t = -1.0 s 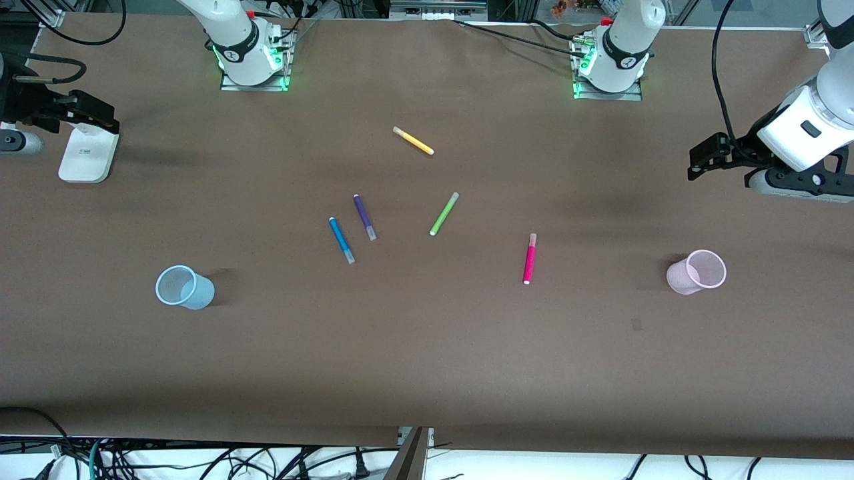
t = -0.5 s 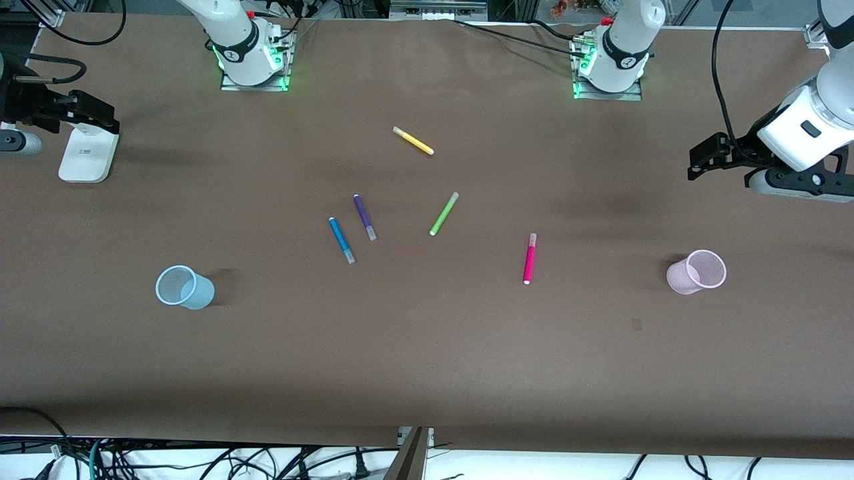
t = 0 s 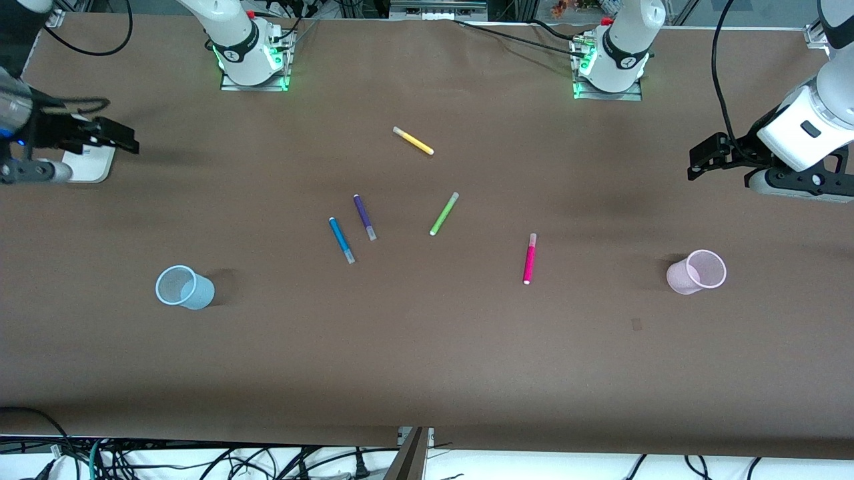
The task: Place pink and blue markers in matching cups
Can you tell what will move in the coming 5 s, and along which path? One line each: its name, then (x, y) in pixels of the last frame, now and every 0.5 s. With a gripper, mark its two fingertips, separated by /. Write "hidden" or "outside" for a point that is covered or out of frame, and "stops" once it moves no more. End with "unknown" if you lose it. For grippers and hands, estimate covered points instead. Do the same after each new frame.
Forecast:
pink marker: (530, 259) (530, 259) (530, 259) (530, 259) (530, 259) (530, 259) (530, 259) (545, 257) (595, 250) (655, 240) hidden
robot's left gripper: (691, 174)/(742, 181) (690, 174)/(741, 181) (661, 191)/(709, 200) (560, 227)/(598, 233) (527, 236)/(561, 243) (519, 240)/(552, 246) (520, 241)/(538, 244) (533, 245)/(539, 245) (594, 224)/(601, 226) (690, 214)/(696, 218) (758, 228)/(764, 233)
robot's right gripper: (83, 149)/(134, 149) (139, 192)/(187, 187) (198, 224)/(243, 214) (255, 248)/(295, 236) (285, 263)/(322, 250) (313, 266)/(347, 252) (324, 266)/(357, 252) (325, 263)/(357, 249) (334, 259)/(353, 251) (340, 261)/(345, 258) (288, 284)/(294, 280)

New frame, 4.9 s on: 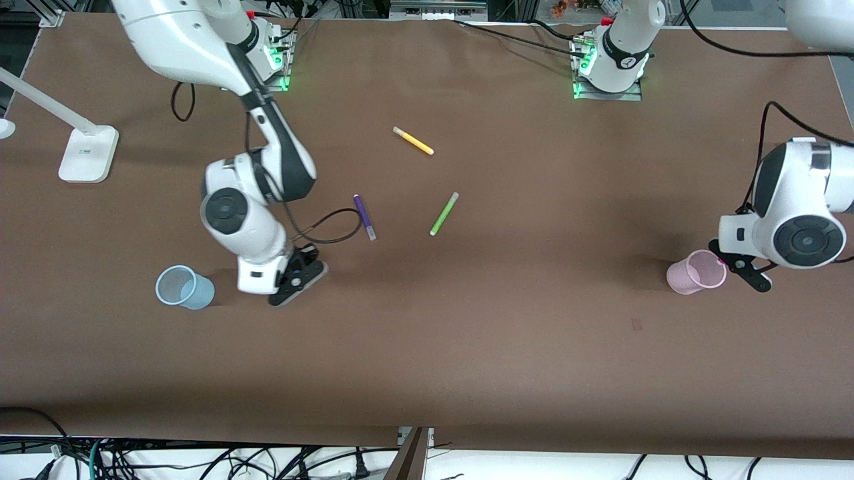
blue marker: hidden (237, 275) (189, 280) (183, 284) (180, 284) (180, 284) (181, 287) hidden hidden hidden hidden
robot's left gripper: (757, 225)/(763, 231) (743, 236)/(749, 242) (738, 245)/(745, 253) (728, 244)/(758, 271) (697, 232)/(746, 248) (699, 186)/(752, 197) (678, 181)/(729, 190) (687, 171)/(738, 178) stops
robot's right gripper: (297, 282)/(302, 278) (243, 284)/(248, 279) (201, 289)/(205, 282) (195, 294)/(198, 287) (192, 293)/(195, 286) (186, 291)/(188, 283) (176, 300)/(183, 281) (159, 309)/(176, 269) (136, 293)/(155, 257) (109, 259)/(149, 236) (98, 179)/(146, 174)

